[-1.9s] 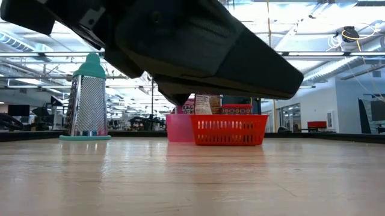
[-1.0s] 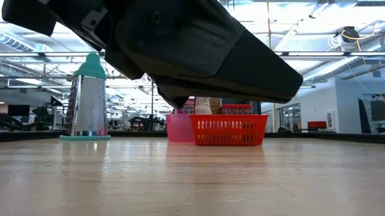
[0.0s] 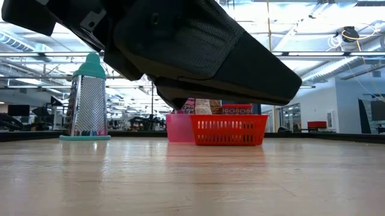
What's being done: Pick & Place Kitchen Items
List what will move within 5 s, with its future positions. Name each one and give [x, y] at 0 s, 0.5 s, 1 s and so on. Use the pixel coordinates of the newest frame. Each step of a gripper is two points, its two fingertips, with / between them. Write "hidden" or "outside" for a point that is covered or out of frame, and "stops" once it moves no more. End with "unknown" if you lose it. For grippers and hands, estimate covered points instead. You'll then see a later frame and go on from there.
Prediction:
robot's left gripper: [295, 93]/[298, 89] [294, 95]/[297, 91] [295, 94]/[297, 92] [295, 94]/[296, 92] [295, 94]/[296, 92] [294, 95]/[297, 91] [295, 93]/[296, 93] [294, 95]/[297, 91] [290, 103]/[293, 99] stops

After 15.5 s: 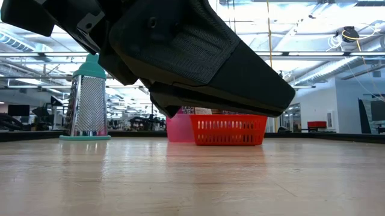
robot's left gripper: [287, 105]/[292, 100] [287, 105]/[292, 100] outside outside outside outside outside outside outside outside outside

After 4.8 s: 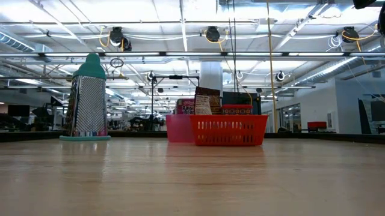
red Froot Loops cereal box: hidden hidden hidden hidden [148, 47] [177, 59] [186, 80] [191, 100] [189, 117] stops
robot's left gripper: outside outside outside outside [132, 20]/[132, 20] [162, 39]/[162, 39] [175, 63]/[175, 63] [183, 83]/[183, 83] [180, 85]/[187, 80] [162, 74]/[169, 70] [143, 48]/[143, 41]
robot's right gripper: outside outside outside outside outside outside outside outside outside outside outside/[338, 1]

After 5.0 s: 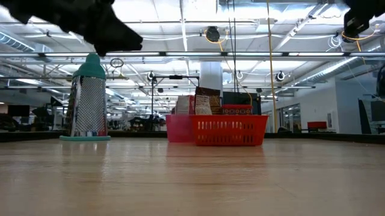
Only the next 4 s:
robot's left gripper: [143, 48]/[143, 41] [130, 57]/[128, 52] [119, 83]/[117, 78] [109, 88]/[109, 82] [97, 83]/[95, 78] stops
robot's right gripper: outside/[338, 1] outside/[348, 2] [327, 21]/[315, 30] [307, 53]/[300, 58] [307, 49]/[298, 53] [301, 67]/[293, 72] [301, 63]/[294, 68] stops

